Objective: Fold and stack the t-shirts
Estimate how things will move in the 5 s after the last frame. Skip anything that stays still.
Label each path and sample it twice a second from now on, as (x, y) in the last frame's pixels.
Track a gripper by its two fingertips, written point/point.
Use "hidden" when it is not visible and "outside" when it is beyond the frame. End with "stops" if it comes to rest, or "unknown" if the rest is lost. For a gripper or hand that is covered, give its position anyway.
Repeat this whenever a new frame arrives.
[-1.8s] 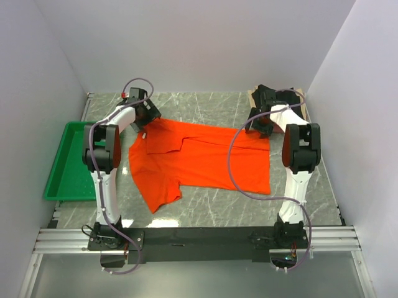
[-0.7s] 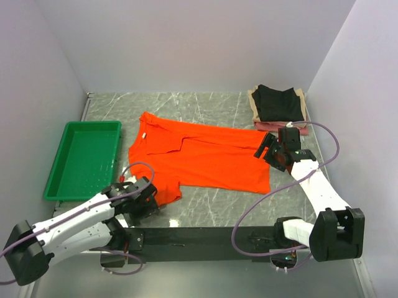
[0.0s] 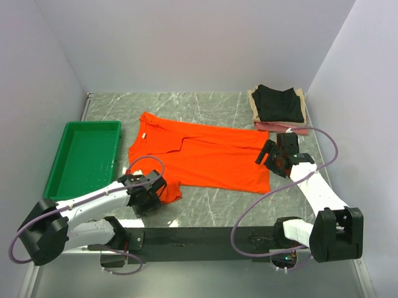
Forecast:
orange t-shirt: (195, 158) (195, 158) (196, 157) (196, 157) (197, 155) (198, 153) (198, 147) stops
robot's left gripper: (145, 214)/(157, 208) (147, 209)/(154, 205) (151, 202)/(151, 202) (153, 196)/(153, 196) (155, 184)/(155, 184) (157, 165)/(157, 165) (155, 142)/(155, 142) (150, 134)/(150, 134) (148, 134)/(160, 124) (155, 144)/(170, 133) (164, 139)/(179, 129)
robot's right gripper: (257, 162)/(273, 170) (257, 163)/(273, 171) (259, 177)/(274, 186) (255, 187)/(268, 197) (260, 188)/(260, 188) (260, 175)/(260, 175) (260, 162)/(260, 162) (262, 156)/(262, 156) (259, 149)/(264, 152) (252, 144)/(267, 153) (247, 153)/(262, 162)

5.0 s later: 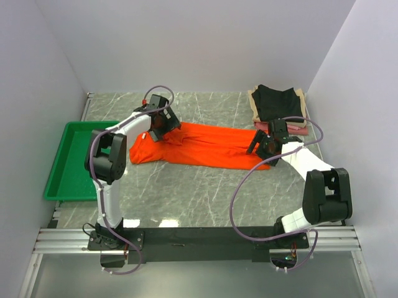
orange t-shirt: (198, 145) (198, 145) (198, 145) (198, 145) (198, 145) (198, 145) (204, 146) (206, 148) (202, 150) stops
robot's left gripper: (164, 139)/(179, 129) (176, 123)/(191, 113) (176, 121)/(191, 111) (172, 141)/(188, 132) (186, 132)/(202, 124) (153, 148)/(171, 138) (153, 143)/(169, 133) (171, 110)/(185, 102) (174, 105)/(187, 98) (171, 107)/(189, 100) (167, 203)/(187, 197)
robot's right gripper: (247, 153)/(262, 162) (249, 153)/(264, 162) (250, 151)/(265, 159) (250, 149)/(265, 158) (250, 148)/(265, 156) (237, 134)/(252, 140) (240, 153)/(256, 159) (206, 190)/(222, 191) (197, 201)/(213, 199) (211, 176)/(231, 177) (223, 198)/(241, 200)

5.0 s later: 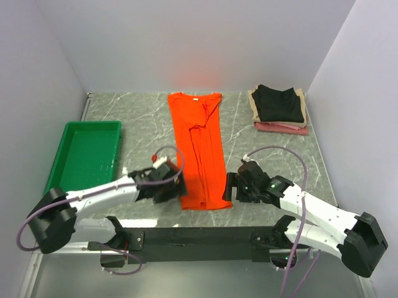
orange t-shirt: (200, 151) (200, 151) (200, 151) (200, 158) (198, 144) (198, 137) stops
robot's left gripper: (167, 199)/(187, 193) (177, 209)/(190, 204) (188, 206)/(189, 206) (186, 211)/(186, 211) (185, 164)/(185, 164) (181, 143)/(181, 143) (173, 139)/(189, 129) (153, 161)/(170, 150) (141, 180)/(157, 167) (142, 181)/(158, 168) (146, 179)/(162, 166)
robot's right gripper: (223, 197)/(242, 199) (224, 201)/(236, 203) (225, 207)/(225, 207) (226, 207)/(226, 207) (223, 160)/(223, 160) (219, 137)/(219, 137) (212, 130)/(223, 133) (197, 146)/(212, 148) (179, 149)/(194, 149) (176, 134)/(191, 134) (188, 109)/(203, 110)

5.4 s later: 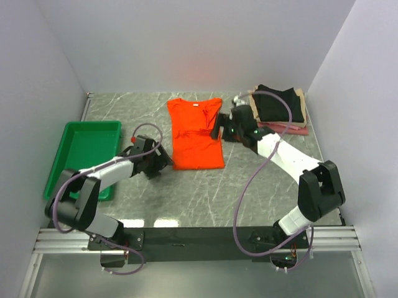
orange t-shirt: (197, 134) (197, 134) (197, 140) (199, 159) (200, 153) (200, 148) (198, 146) (197, 145) (197, 145) (197, 145) (214, 130)
robot's left gripper: (161, 173)/(174, 163) (176, 166)/(177, 165) (177, 172)/(177, 172) (182, 196)/(182, 196) (183, 166)/(183, 166) (175, 141)/(175, 141) (170, 136)/(175, 132) (160, 140)/(176, 128) (151, 157)/(168, 145) (134, 164)/(151, 151) (128, 166)/(144, 151)
robot's right gripper: (211, 135)/(227, 137) (219, 165)/(224, 167) (222, 173)/(222, 173) (230, 191)/(230, 191) (231, 153)/(231, 153) (225, 129)/(225, 129) (217, 124)/(218, 125) (213, 130)/(229, 133) (212, 137)/(228, 138) (214, 142)/(221, 142) (222, 139)/(222, 139)

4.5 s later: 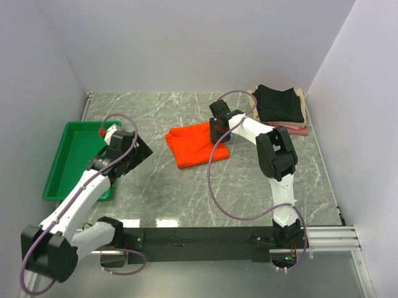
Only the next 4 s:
orange t-shirt: (197, 145) (215, 129) (233, 113) (256, 103) (267, 93) (272, 88) (275, 92) (275, 97) (275, 97)
robot's left gripper: (133, 164)/(150, 150) (127, 166)/(144, 151) (124, 167)/(140, 151) (123, 164)/(139, 149) (122, 162)/(138, 146) (123, 162)/(139, 146) (124, 162)/(140, 146) (125, 162)/(141, 146) (125, 165)/(141, 149)
robot's right gripper: (214, 142)/(221, 142) (224, 138)/(224, 138) (243, 104)/(243, 104) (273, 88)/(273, 88) (284, 79)/(284, 79) (290, 73)/(290, 73) (292, 83)/(299, 84) (288, 88)/(305, 93) (265, 122)/(282, 129)

